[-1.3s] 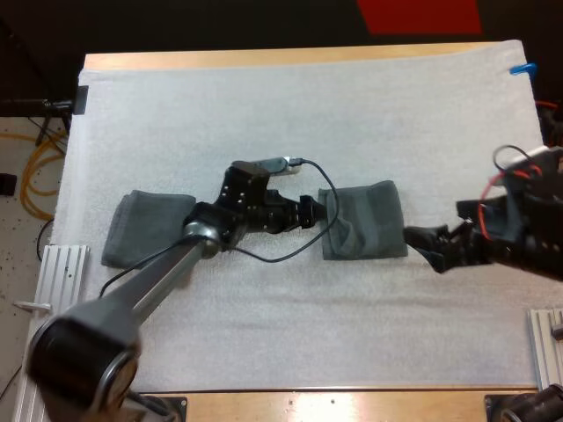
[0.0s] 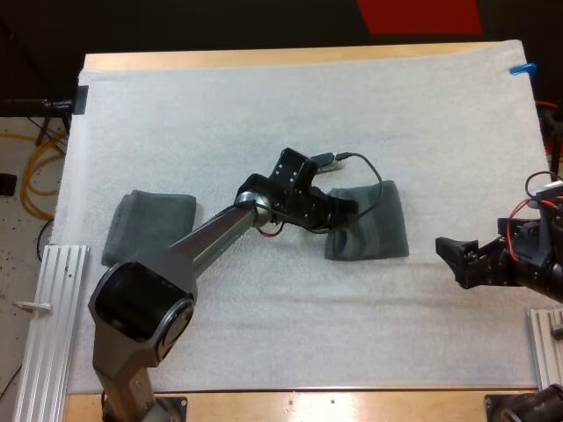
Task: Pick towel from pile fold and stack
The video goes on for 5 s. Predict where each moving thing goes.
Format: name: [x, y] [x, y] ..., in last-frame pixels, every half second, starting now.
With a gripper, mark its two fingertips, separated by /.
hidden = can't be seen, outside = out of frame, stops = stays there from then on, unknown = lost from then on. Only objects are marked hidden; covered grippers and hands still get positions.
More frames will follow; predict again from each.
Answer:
folded dark gray towel: [366, 222] [295, 222] [224, 222] [153, 222] stops
robot's left gripper: [354, 219]/[356, 219] [250, 199]/[252, 199] [144, 200]/[145, 199] [109, 199]/[133, 197] [102, 177]/[131, 176] [144, 161]/[176, 166] [131, 164]/[164, 171] [94, 187]/[133, 194] [53, 303]/[96, 309] [85, 364]/[120, 366] [86, 368]/[121, 370]
robot's right gripper: [440, 249]/[495, 214] [438, 245]/[494, 209] [438, 242]/[493, 206] [438, 242]/[494, 206] [431, 236]/[486, 198] [428, 210]/[484, 175] [508, 174]/outside [538, 195]/outside [541, 278]/outside [530, 307]/outside [531, 305]/outside

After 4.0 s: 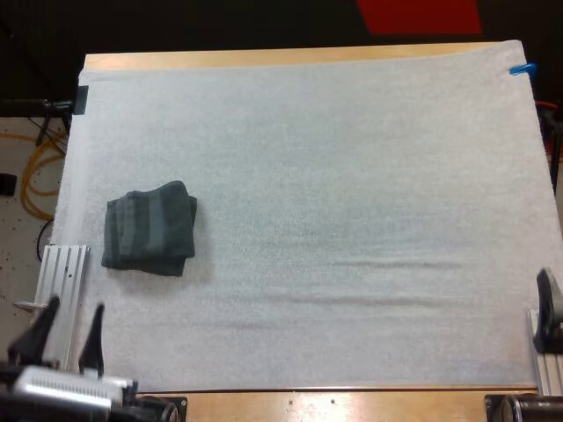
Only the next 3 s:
robot's left gripper: [53, 303]/[96, 309] [85, 364]/[120, 366] [86, 368]/[121, 370] [113, 309]/[146, 312] [122, 299]/[153, 301] stops
robot's right gripper: [541, 278]/outside [530, 307]/outside [531, 305]/outside [515, 285]/outside [501, 301]/outside stops

